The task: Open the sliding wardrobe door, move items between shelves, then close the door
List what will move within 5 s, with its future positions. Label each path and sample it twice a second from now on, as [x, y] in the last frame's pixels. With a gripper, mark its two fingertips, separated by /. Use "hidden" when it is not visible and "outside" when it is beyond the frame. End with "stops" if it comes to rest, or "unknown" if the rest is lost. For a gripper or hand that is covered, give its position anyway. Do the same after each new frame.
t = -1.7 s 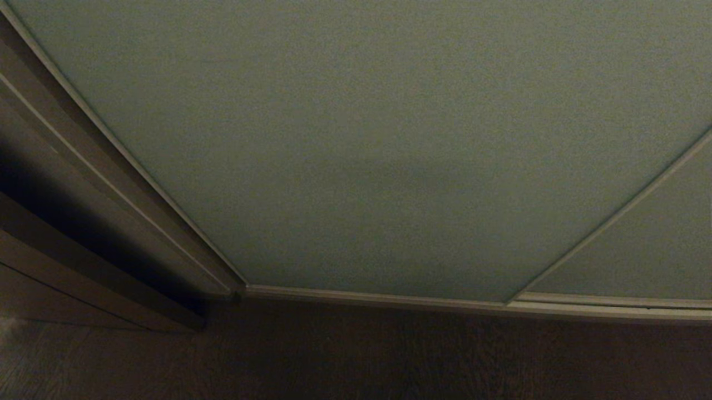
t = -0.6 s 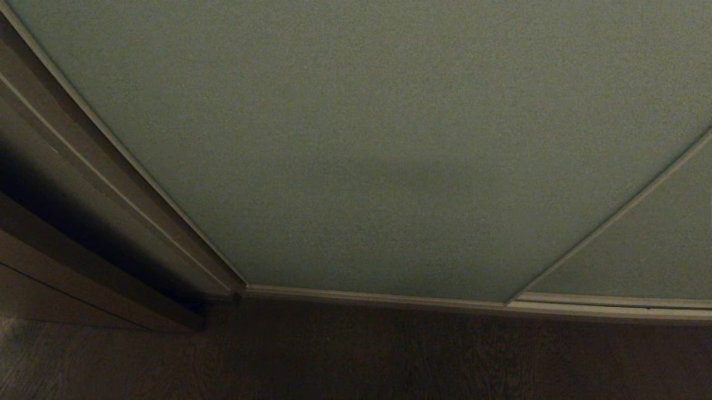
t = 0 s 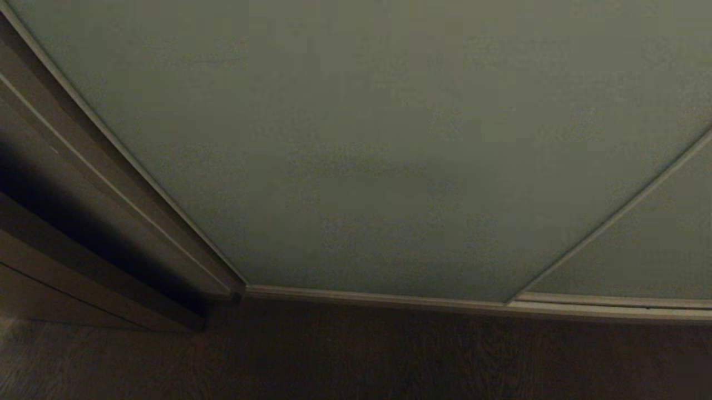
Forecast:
robot's left gripper: outside outside outside outside outside outside outside outside outside outside [17, 23]/[18, 22]

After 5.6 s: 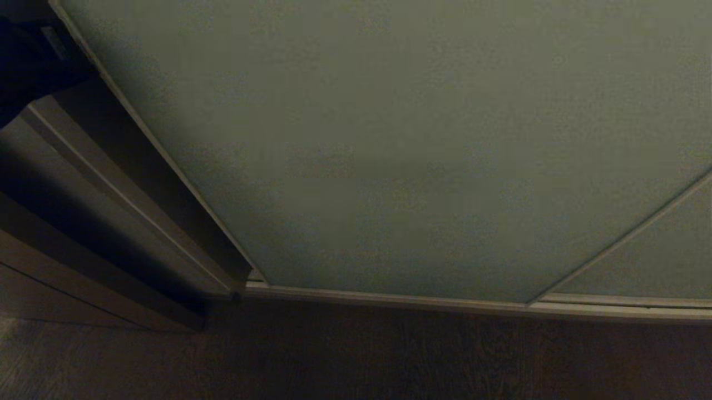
pale green sliding wardrobe door: [425, 131] [441, 134] [456, 137] [481, 140] [513, 148] [547, 154] [581, 162] [604, 177] [621, 195] [628, 210] [634, 223]
robot's left gripper: [46, 23]/[47, 23] [90, 39]/[92, 39] [151, 59]/[152, 59] [206, 61]/[207, 61] [282, 71]/[283, 71] [367, 89]/[368, 89] [373, 94]/[374, 94] [225, 97]/[227, 97] [34, 265]/[35, 265] outside outside

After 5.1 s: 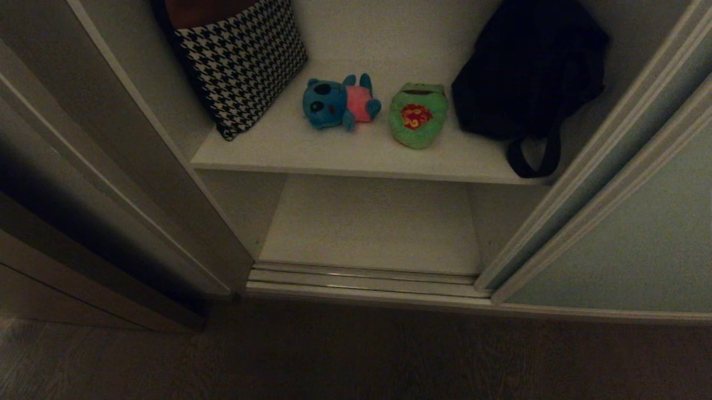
pale green sliding wardrobe door: [635, 227] [637, 230] [639, 232] [639, 232] [639, 232] [639, 232] [639, 232] [639, 232] [639, 232] [639, 232] [639, 245]
robot's left gripper: outside outside outside outside [150, 96]/[151, 96] [273, 124]/[289, 124] [272, 137]/[311, 136] [282, 144]/[333, 144] [274, 162]/[329, 164] [279, 152]/[335, 153] [279, 159]/[335, 161]

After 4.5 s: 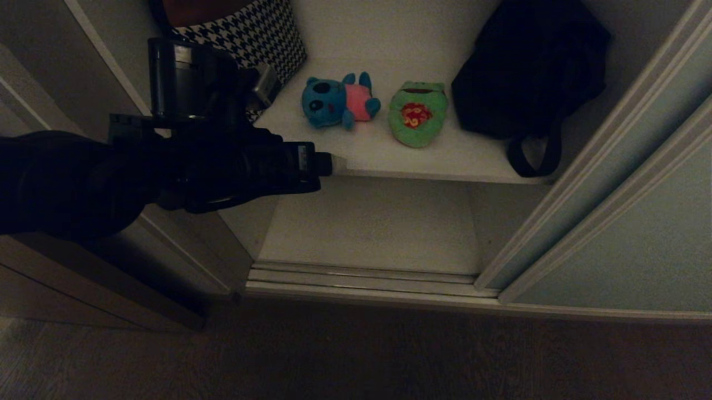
pale green sliding wardrobe door: [639, 232] [639, 246] [640, 259] [641, 272] [643, 286] [645, 309] stops
blue and pink plush toy: [339, 102] [337, 108] [335, 113] [334, 119] [333, 126] [333, 134] [335, 133] [336, 132] [338, 131] [338, 133] [326, 135]
robot's left gripper: [279, 153]/[335, 154] [279, 159]/[335, 162] [283, 158]/[339, 161] [289, 151]/[343, 152] [296, 159]/[349, 160] [298, 159]/[351, 161] [309, 157]/[358, 159] [316, 153]/[365, 154] [331, 154]/[353, 155] [339, 150]/[340, 150] [324, 136]/[325, 136]

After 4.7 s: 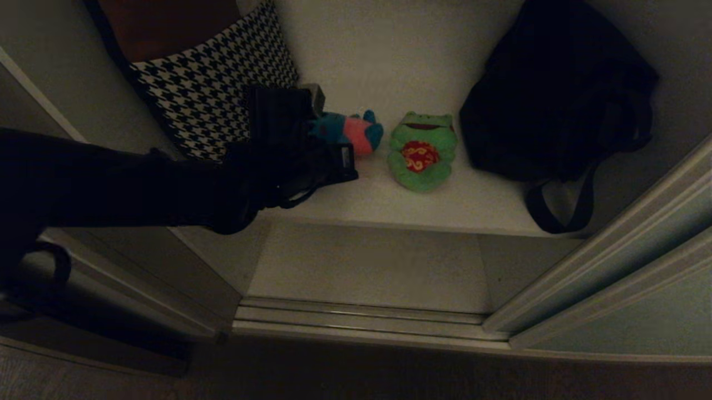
pale green sliding wardrobe door: [645, 309] [645, 309] [645, 309] [642, 272] [638, 229] [634, 196] [632, 184] stops
blue and pink plush toy: [337, 134] [316, 135] [295, 135] [281, 135] [268, 133] [270, 178] [272, 235] [300, 248] [322, 223] [323, 206] [321, 201]
robot's left gripper: [334, 146]/[334, 146] [317, 133]/[318, 133] [296, 129]/[297, 129] [264, 129]/[265, 129] [260, 128]/[261, 128] [261, 172]/[262, 172] [263, 243]/[264, 243] [299, 253]/[300, 253] [318, 225]/[319, 225] [317, 210]/[318, 210] [314, 199]/[315, 199]

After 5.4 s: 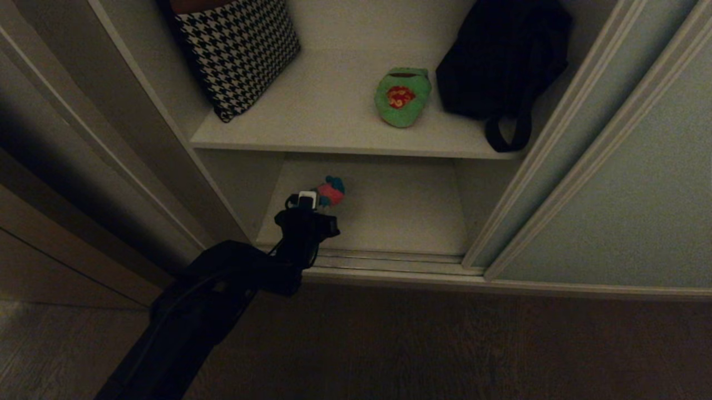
pale green sliding wardrobe door: [632, 184] [632, 187] [636, 217] stops
blue and pink plush toy: [320, 197] [313, 198] [312, 201] [315, 216] [318, 233] [330, 247] stops
robot's left gripper: [318, 202]/[319, 202] [309, 203]/[309, 203] [308, 208]/[308, 208] [312, 224]/[313, 224] [302, 231]/[310, 232] [294, 230]/[316, 234] [285, 218]/[314, 220] [287, 247]/[310, 249] [293, 274]/[294, 274] [295, 270]/[295, 270] [299, 259]/[299, 259]

